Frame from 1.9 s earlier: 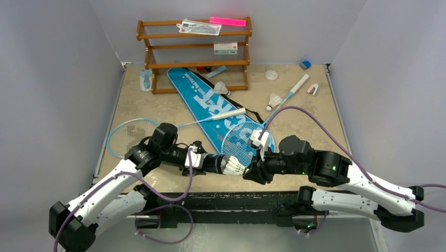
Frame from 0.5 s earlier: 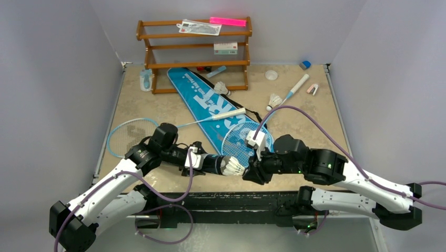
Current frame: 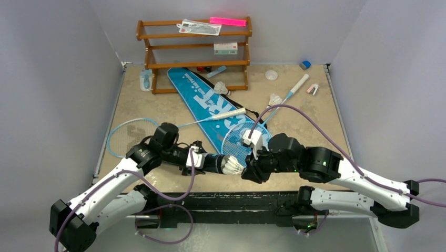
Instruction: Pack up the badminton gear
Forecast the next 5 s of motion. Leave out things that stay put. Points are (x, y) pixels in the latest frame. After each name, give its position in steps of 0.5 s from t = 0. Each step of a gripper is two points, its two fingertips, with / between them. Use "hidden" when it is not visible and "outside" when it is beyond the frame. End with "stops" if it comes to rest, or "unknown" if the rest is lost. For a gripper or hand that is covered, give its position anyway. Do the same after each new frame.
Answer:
white feather shuttlecock: (233, 166) (232, 165) (232, 165) (231, 165) (231, 165) (232, 165) (233, 166) (241, 180) (246, 186) (251, 183) (252, 182)
black shuttlecock tube: (183, 157) (183, 157) (184, 157) (184, 158) (184, 158) (184, 158) (184, 157) (181, 159) (178, 159) (177, 157) (174, 154)
robot's left gripper: (209, 156)/(206, 173) (208, 156)/(205, 172) (208, 155)/(205, 171) (208, 155)/(205, 171) (208, 156)/(205, 172) (208, 156)/(205, 172) (206, 154)/(205, 169) (202, 153)/(202, 167) (199, 155)/(200, 168) (198, 153)/(199, 167) (192, 142)/(196, 155)
robot's right gripper: (242, 175)/(245, 170) (241, 175)/(244, 170) (240, 176)/(243, 171) (240, 175)/(242, 170) (239, 177)/(243, 169) (237, 177)/(242, 167) (234, 164)/(240, 157) (229, 148)/(233, 145) (233, 162)/(243, 154) (241, 177)/(248, 173) (239, 179)/(245, 174)

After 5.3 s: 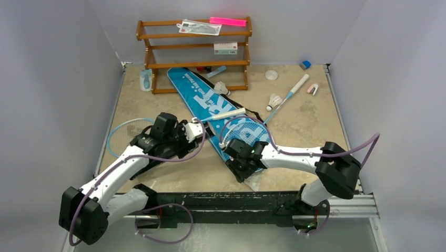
white feather shuttlecock: (252, 182) (250, 182) (238, 149) (233, 140) stops
robot's right gripper: (239, 180)/(245, 175) (238, 177)/(241, 174) (226, 139)/(230, 137) (227, 125)/(231, 124) (226, 133)/(236, 128) (228, 122)/(243, 114) (227, 130)/(244, 124) (227, 136)/(242, 131) (226, 136)/(237, 131) (228, 137)/(236, 133) (230, 137)/(234, 135)

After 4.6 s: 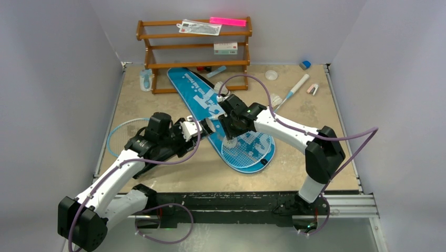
white feather shuttlecock: (230, 141) (230, 141) (237, 134) (238, 134) (234, 141) (229, 151) (227, 152) (225, 151) (226, 147) (226, 145) (226, 142)
black shuttlecock tube: (171, 149) (171, 149) (175, 149) (178, 149) (180, 149) stops
robot's left gripper: (187, 134)/(193, 147) (187, 134)/(193, 147) (192, 136)/(197, 150) (201, 141)/(201, 157) (202, 142)/(202, 158) (203, 144)/(202, 160) (204, 145)/(203, 161) (204, 146)/(203, 162) (202, 143)/(202, 159) stops
robot's right gripper: (228, 137)/(236, 133) (230, 137)/(234, 135) (241, 128)/(246, 125) (246, 137)/(250, 133) (243, 145)/(245, 141) (240, 151)/(241, 146) (238, 150)/(240, 145) (236, 148)/(238, 144) (235, 144)/(238, 141) (236, 141)/(239, 138) (233, 139)/(237, 136)

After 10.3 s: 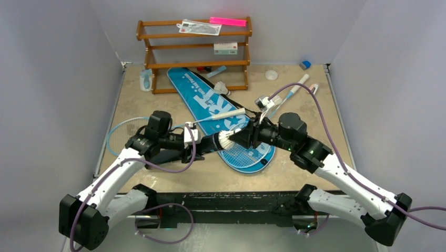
white feather shuttlecock: (227, 139) (226, 139) (226, 137) (226, 136) (225, 135) (224, 133) (223, 131) (220, 126) (216, 121) (212, 115) (212, 113)
black shuttlecock tube: (185, 150) (185, 150) (185, 150) (185, 150) (186, 150) (187, 150) (187, 149) (192, 146) (199, 143) (206, 140) (209, 139)
robot's left gripper: (205, 143)/(205, 158) (205, 143)/(205, 158) (205, 143)/(205, 158) (206, 144)/(205, 159) (207, 142)/(206, 157) (207, 141)/(206, 156) (207, 141)/(206, 156) (210, 131)/(209, 147) (211, 122)/(212, 138) (218, 124)/(219, 142) (219, 123)/(222, 139)
robot's right gripper: (230, 136)/(234, 133) (227, 136)/(231, 133) (226, 134)/(230, 131) (226, 133)/(229, 129) (225, 132)/(228, 129) (223, 135)/(232, 126) (225, 136)/(236, 122) (234, 136)/(244, 121) (242, 129)/(252, 113) (234, 123)/(245, 110) (236, 117)/(247, 104)

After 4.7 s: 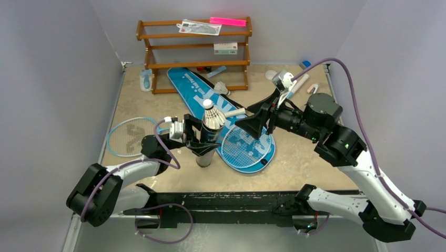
robot's right gripper: (236, 120)/(247, 107) (233, 113)/(239, 106) (229, 107)/(229, 107) (223, 111)/(223, 111) (222, 113)/(222, 113) (219, 115)/(219, 115) (223, 114)/(223, 114) (221, 113)/(230, 101) (206, 98)/(218, 83) (202, 92)/(207, 84) (203, 95)/(206, 90)

